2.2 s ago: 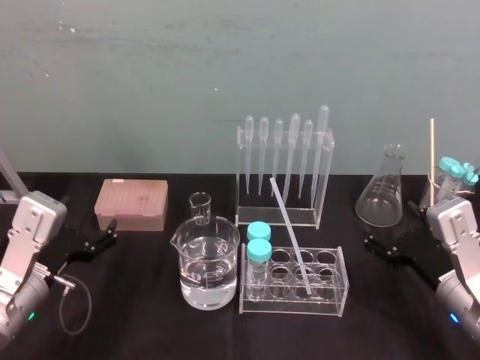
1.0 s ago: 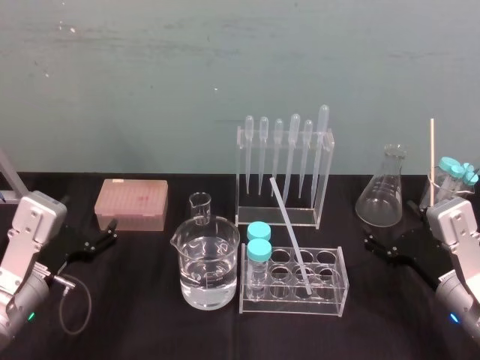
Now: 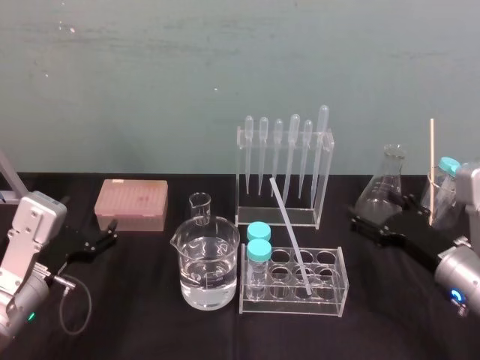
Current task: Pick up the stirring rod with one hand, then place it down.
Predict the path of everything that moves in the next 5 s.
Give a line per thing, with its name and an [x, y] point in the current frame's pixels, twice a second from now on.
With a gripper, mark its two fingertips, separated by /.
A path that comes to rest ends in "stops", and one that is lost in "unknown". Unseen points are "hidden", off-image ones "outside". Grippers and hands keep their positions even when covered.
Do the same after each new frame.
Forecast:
translucent white stirring rod: [291, 236] [291, 236] [291, 236] [291, 236] [291, 236] [291, 236] [298, 224] [308, 211] [323, 151] [332, 116] [332, 116]
robot's right gripper: [350, 207]/[388, 192] [287, 221]/[316, 201] [259, 211]/[287, 192] [255, 213]/[283, 193] [259, 210]/[279, 196] [267, 206]/[274, 201] [271, 200]/[273, 197] [295, 188]/[298, 185] [315, 107]/[318, 104] [328, 71]/[331, 69] [322, 76]/[325, 74]

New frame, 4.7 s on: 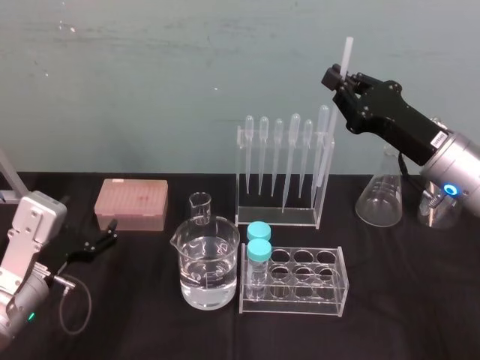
translucent white stirring rod: [335, 112] [331, 119] [330, 122] [330, 124] [329, 125] [327, 127] [325, 129] [318, 155] [311, 182] [304, 200] [296, 218]
robot's right gripper: [326, 72]/[329, 70] [321, 79]/[324, 77] [321, 83]/[324, 81] [319, 85]/[322, 83] [319, 87]/[322, 85] [316, 88]/[319, 86] [314, 90]/[317, 88] [309, 102]/[312, 100] [296, 153]/[299, 151] [289, 168]/[292, 166] [281, 186]/[284, 184]

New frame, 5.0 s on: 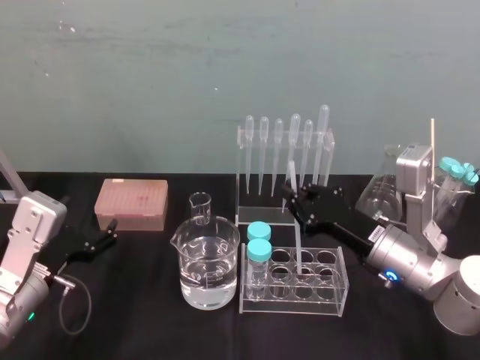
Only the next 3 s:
translucent white stirring rod: [296, 218] [294, 232] [293, 233] stops
robot's right gripper: [281, 186]/[284, 184] [279, 202]/[282, 200] [278, 203]/[281, 201] [271, 205]/[283, 195] [264, 211]/[290, 189] [321, 196]/[357, 178] [372, 223]/[413, 213]

